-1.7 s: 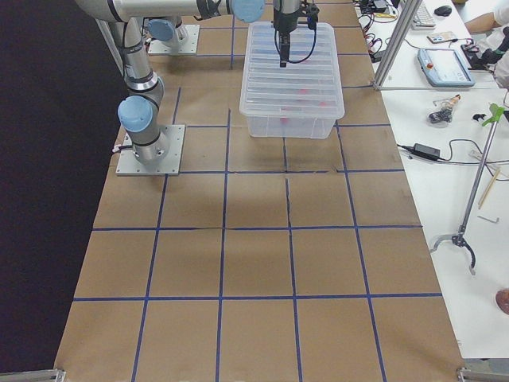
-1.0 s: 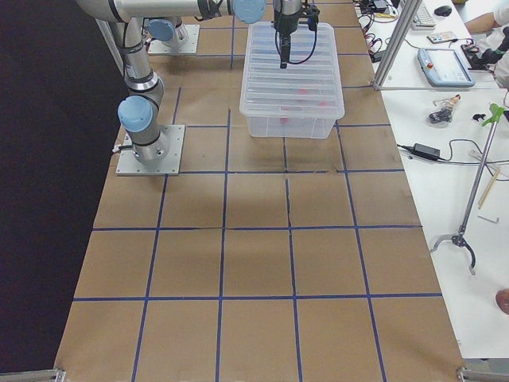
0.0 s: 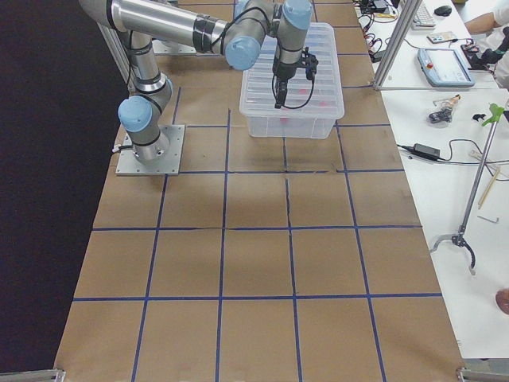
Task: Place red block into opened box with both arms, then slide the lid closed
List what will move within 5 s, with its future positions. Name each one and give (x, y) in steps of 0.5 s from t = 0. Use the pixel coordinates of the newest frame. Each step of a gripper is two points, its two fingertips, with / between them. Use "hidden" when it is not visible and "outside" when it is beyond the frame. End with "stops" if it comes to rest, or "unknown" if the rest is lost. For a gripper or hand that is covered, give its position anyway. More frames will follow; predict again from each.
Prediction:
clear plastic box lid: (292, 69) (293, 71) (294, 73) (294, 78) (292, 90) (290, 102) stops
robot's left gripper: outside outside outside outside outside outside (287, 1)/(271, 1) (287, 21)/(272, 20) (287, 33)/(272, 33) (284, 34)/(278, 34) (286, 19)/(280, 19)
robot's right gripper: (278, 87)/(278, 106) (278, 110)/(278, 128) (278, 114)/(280, 132) (281, 127)/(285, 146) (275, 148)/(280, 167) (274, 155)/(278, 175) (280, 128)/(282, 148) (285, 72)/(282, 89) (282, 48)/(277, 63) stops

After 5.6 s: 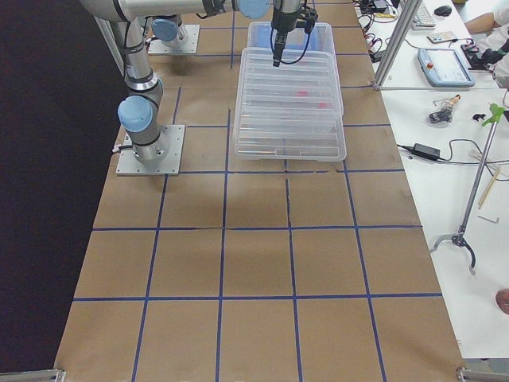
robot's left gripper: (287, 9)/(280, 9) (285, 24)/(278, 24) (285, 46)/(278, 46) (286, 58)/(280, 58) (289, 59)/(278, 59) (291, 42)/(275, 41) (287, 14)/(271, 16) outside/(272, 5) outside outside outside
robot's right gripper: (280, 50)/(276, 66) (280, 50)/(276, 66) (279, 50)/(276, 66) (279, 50)/(276, 66) (279, 50)/(276, 66) (280, 50)/(276, 66) (280, 52)/(277, 67) (284, 84)/(285, 103) (278, 142)/(279, 165) (266, 173)/(265, 196) (260, 167)/(257, 190)

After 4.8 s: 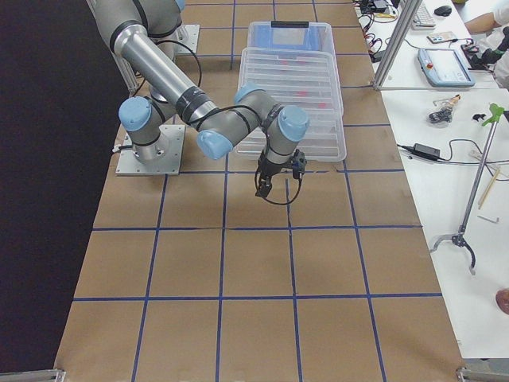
clear plastic box lid: (289, 103) (290, 101) (291, 98) (292, 95) (293, 90) (294, 85) (294, 79) (294, 74) (293, 69) stops
robot's right gripper: (260, 172)/(259, 195) (260, 164)/(257, 186) (259, 162)/(256, 184) (263, 154)/(260, 176) (266, 150)/(264, 171) (268, 140)/(266, 161) (271, 130)/(269, 151) (272, 119)/(271, 139) (277, 113)/(276, 132) (286, 81)/(284, 100) (285, 51)/(283, 67)

